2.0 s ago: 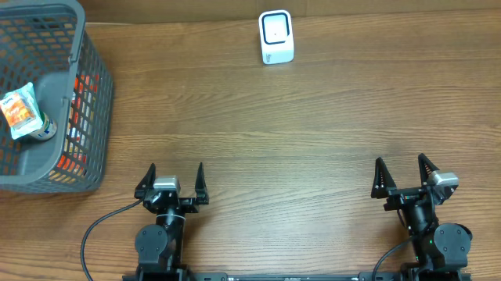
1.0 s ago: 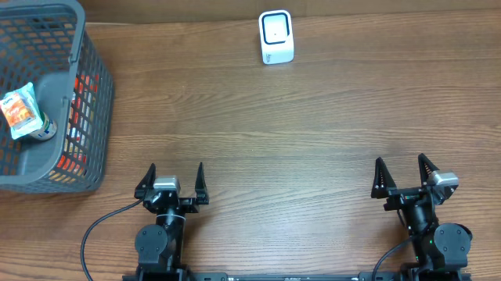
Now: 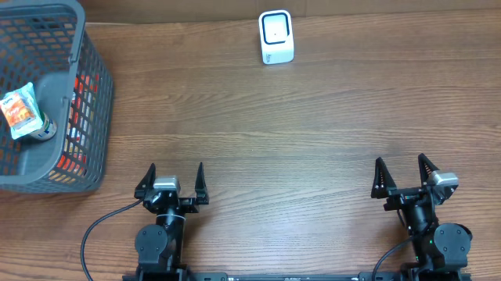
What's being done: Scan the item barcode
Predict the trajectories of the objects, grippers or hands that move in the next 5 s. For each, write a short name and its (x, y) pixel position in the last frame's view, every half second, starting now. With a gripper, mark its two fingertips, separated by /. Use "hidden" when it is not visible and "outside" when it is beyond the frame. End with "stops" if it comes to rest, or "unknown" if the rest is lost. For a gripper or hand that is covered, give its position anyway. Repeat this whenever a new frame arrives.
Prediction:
robot's left gripper: (155, 166)/(197, 165) (155, 166)/(197, 165) (155, 166)/(197, 165) (155, 166)/(197, 165) (155, 166)/(197, 165) (155, 166)/(197, 165) (155, 166)/(197, 165) (148, 167)/(190, 164) (163, 169)/(203, 169) (133, 153)/(184, 156) (129, 111)/(183, 112)

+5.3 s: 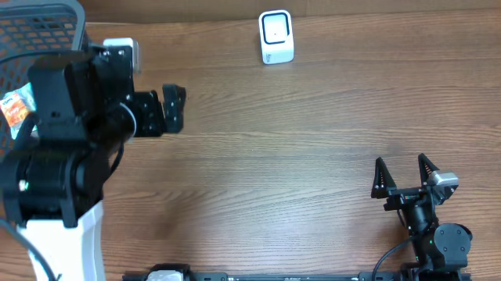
small orange packet: (15, 108) hidden (15, 108) (15, 108) (15, 108) (14, 107) (10, 100) (5, 93) (15, 82) (84, 52) (167, 35)
teal pouch: (22, 111) hidden (22, 111) (22, 111) (22, 111) (21, 109) (15, 100) (9, 91) (18, 77) (90, 42) (176, 21)
jar with green lid: hidden hidden (41, 126) (41, 126) (41, 126) (40, 125) (34, 119) (28, 114) (23, 109) hidden hidden
robot's left gripper: (126, 93)/(179, 91) (61, 71)/(111, 53) outside/(16, 79) outside/(17, 112) outside/(32, 112) (6, 134)/(41, 115) (20, 137)/(48, 121) (24, 131)/(43, 121) outside/(15, 88) (8, 35)/(38, 25) (165, 57)/(192, 57)

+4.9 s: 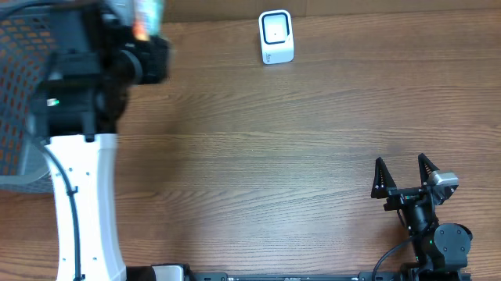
small orange packet: (139, 29) (223, 47) hidden hidden hidden hidden hidden hidden hidden (342, 112) (341, 111)
teal pouch: (148, 13) (263, 57) (340, 111) hidden hidden hidden hidden hidden hidden hidden hidden
jar with green lid: hidden hidden (323, 133) (327, 139) (332, 145) (334, 149) (335, 148) (335, 146) (334, 148) hidden hidden
robot's left gripper: (138, 51)/(166, 49) (257, 85)/(281, 90) (314, 127)/(335, 133) (327, 140)/(349, 146) (325, 145)/(349, 151) (330, 146)/(345, 150) (330, 145)/(346, 149) (330, 141)/(347, 145) (328, 146)/(344, 150) (326, 146)/(346, 151) (324, 146)/(347, 153)

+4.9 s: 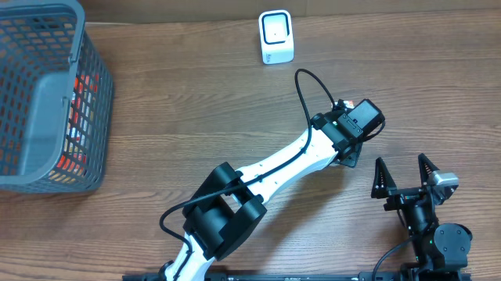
small orange packet: (342, 112) (338, 106) (334, 101) (330, 98) (326, 96) hidden hidden hidden hidden hidden hidden
jar with green lid: hidden hidden (333, 150) (333, 150) (333, 150) (333, 150) (333, 150) (335, 155) (335, 155) (344, 163) (355, 170)
robot's left gripper: (323, 146)/(347, 153) (322, 145)/(347, 153) (322, 137)/(349, 147) (331, 102)/(361, 112) (310, 74)/(341, 82) (318, 80)/(349, 98) (321, 103)/(334, 111) (319, 114)/(343, 127) (315, 123)/(336, 133) (311, 142)/(326, 148) (336, 130)/(352, 135)

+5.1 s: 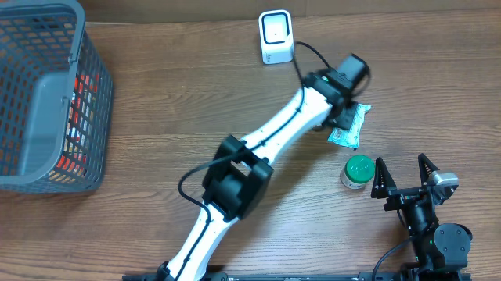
small orange packet: hidden (323, 112) (311, 128) (304, 140) (305, 143) (306, 145) (302, 146) (297, 146) stops
teal pouch: (349, 123) (349, 123) (349, 123) (349, 123) (349, 123) (347, 125) (334, 139) (323, 151) stops
robot's left gripper: (328, 117)/(346, 120) (313, 93)/(335, 95) (304, 123)/(316, 124) (297, 139)/(314, 144) (332, 101)/(363, 109) (342, 111)/(349, 112) (317, 135)/(328, 141) (304, 121)/(319, 126) (285, 130)/(295, 133) (293, 152)/(304, 156) (264, 102)/(282, 106)

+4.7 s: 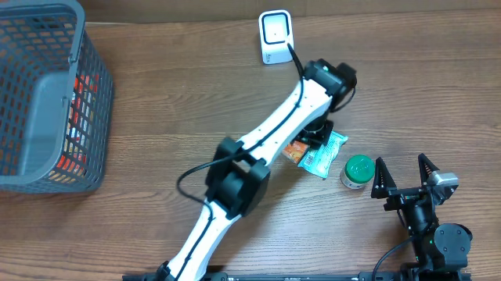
robot's left gripper: (295, 146)/(307, 150) (220, 80)/(241, 80) (97, 64)/(147, 46) (44, 89)/(85, 65) (38, 93)/(74, 69) (19, 73)/(59, 52) outside/(31, 51) outside/(41, 69) (19, 114)/(55, 93) (51, 125)/(83, 108) (61, 134)/(90, 119)

